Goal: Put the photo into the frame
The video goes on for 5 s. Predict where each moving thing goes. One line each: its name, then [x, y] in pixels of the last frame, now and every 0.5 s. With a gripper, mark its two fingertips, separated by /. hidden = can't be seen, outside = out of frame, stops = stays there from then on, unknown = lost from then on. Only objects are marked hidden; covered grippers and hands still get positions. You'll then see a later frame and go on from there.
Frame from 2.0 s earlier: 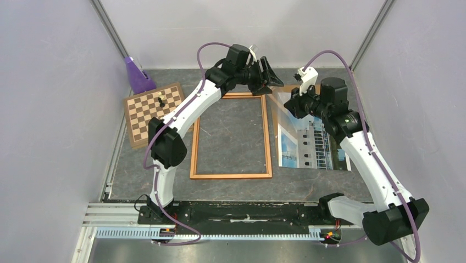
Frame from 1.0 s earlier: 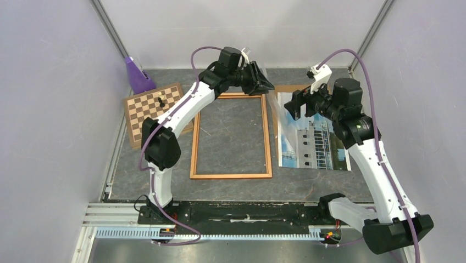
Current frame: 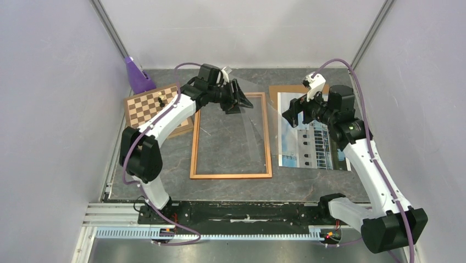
clear plastic sheet: [260, 122] [252, 125] [246, 127] [243, 129] [240, 129] [237, 129] [233, 131] stops
robot's left gripper: [245, 111]/[252, 106] [235, 123]/[239, 121] [240, 123]/[244, 120] [237, 123]/[239, 122] [233, 119]/[233, 119] [223, 117]/[223, 117] [210, 122]/[210, 122] [208, 125]/[208, 125] stops
robot's right gripper: [283, 114]/[299, 104] [283, 120]/[299, 110] [285, 123]/[301, 113] [284, 138]/[299, 127] [284, 143]/[298, 131] stops

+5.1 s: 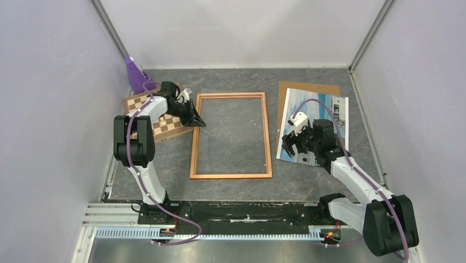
robot's right gripper: [282, 145]/[295, 134] [273, 143]/[286, 131] stops

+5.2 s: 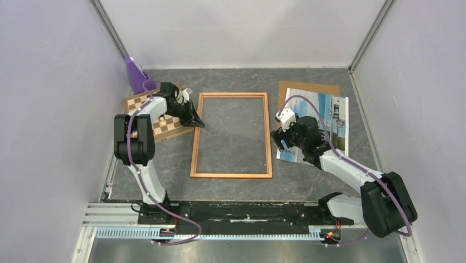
robot's right gripper: [274, 139]/[287, 128] [274, 139]/[287, 128] [269, 139]/[282, 127] [243, 136]/[253, 122] [228, 135]/[236, 121] stops

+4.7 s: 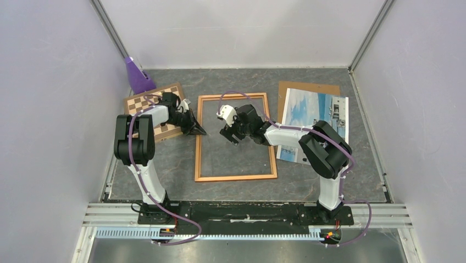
robot's left gripper: [205, 133]/[205, 133] [205, 134]/[205, 133] [202, 136]/[207, 132] [198, 136]/[206, 131] [194, 136]/[203, 131] [194, 132]/[203, 129] [198, 136]/[208, 138] [199, 133]/[210, 137] [198, 120]/[213, 125] [202, 117]/[217, 123] [206, 116]/[220, 123]
robot's right gripper: [228, 137]/[236, 123] [229, 140]/[237, 126] [229, 140]/[237, 126] [230, 140]/[238, 126] [230, 140]/[238, 126] [230, 141]/[238, 126] [234, 125]/[246, 108] [270, 122]/[287, 109] [310, 121]/[331, 116] [335, 132]/[357, 133] [336, 141]/[355, 143]

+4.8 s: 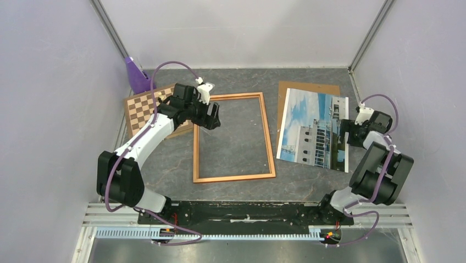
photo of a white building: [315, 129] [314, 129] [313, 129] [312, 129] [312, 129] [312, 126] [315, 121] [312, 120] [314, 124] stops
robot's left gripper: [206, 118]/[220, 124] [207, 118]/[221, 124] [207, 119]/[220, 125] [207, 119]/[221, 125] [208, 120]/[221, 126] [208, 120]/[222, 126] [216, 116]/[229, 122] [235, 106]/[247, 110] [257, 109]/[268, 106] [254, 116]/[265, 114] [268, 118]/[281, 121]
robot's right gripper: [338, 139]/[357, 142] [336, 140]/[353, 142] [334, 141]/[346, 140] [337, 143]/[343, 143] [342, 137]/[344, 137] [345, 131]/[345, 131] [349, 112]/[349, 112] [330, 104]/[330, 104] [318, 113]/[320, 113] [333, 137]/[351, 137] [340, 150]/[357, 151]

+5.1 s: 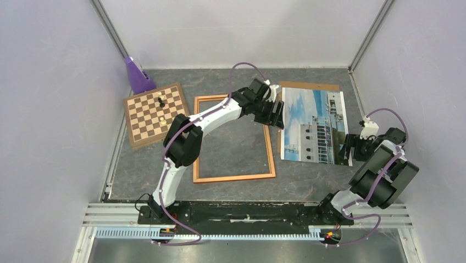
robot's left gripper: [270, 124]/[283, 127] [269, 128]/[282, 131] [269, 128]/[282, 131] [269, 128]/[281, 131] [269, 128]/[281, 131] [266, 128]/[279, 132] [272, 132]/[284, 136] [273, 136]/[285, 139] [274, 137]/[286, 141] [277, 141]/[287, 142] [282, 144]/[283, 144]
robot's right gripper: [339, 154]/[355, 155] [338, 150]/[349, 149] [338, 150]/[341, 150] [344, 149]/[345, 149] [349, 143]/[349, 143] [346, 138]/[357, 139] [335, 148]/[346, 150] stops

